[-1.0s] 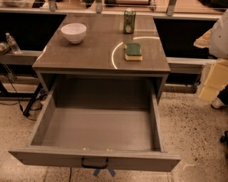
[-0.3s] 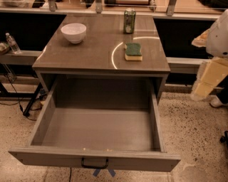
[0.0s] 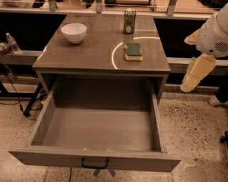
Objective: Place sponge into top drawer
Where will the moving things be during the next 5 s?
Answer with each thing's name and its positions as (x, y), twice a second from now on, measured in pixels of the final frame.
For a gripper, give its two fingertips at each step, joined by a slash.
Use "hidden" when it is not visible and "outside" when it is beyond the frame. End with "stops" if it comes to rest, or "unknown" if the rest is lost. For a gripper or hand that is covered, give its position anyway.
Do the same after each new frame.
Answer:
green and yellow sponge: (134, 52) (134, 52) (134, 52) (134, 52) (134, 52) (133, 52) (133, 52) (132, 53) (132, 55) (133, 59) (130, 67)
robot gripper: (185, 41)/(183, 89) (166, 37)/(160, 77) (151, 32)/(138, 66) (142, 33)/(126, 62) (138, 37)/(123, 62) (137, 44)/(128, 60) (136, 46)/(129, 60) (136, 46)/(131, 61) (138, 46)/(137, 65) (137, 49)/(144, 70) (133, 56)/(141, 78)

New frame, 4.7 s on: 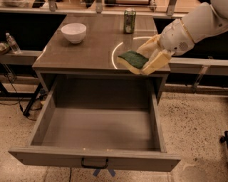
green and yellow sponge: (133, 62) (129, 70) (127, 87) (127, 103) (129, 108) (127, 108) (126, 108) (123, 112) (119, 114) (116, 116) (117, 120)
robot gripper: (136, 52)/(143, 73) (132, 58)/(140, 81) (130, 75)/(140, 98) (129, 91)/(141, 114) (131, 98)/(139, 120) (129, 98)/(135, 120) (128, 98)/(134, 120) (124, 103)/(129, 124) (120, 105)/(125, 126) (118, 106)/(122, 127) (118, 106)/(123, 131)

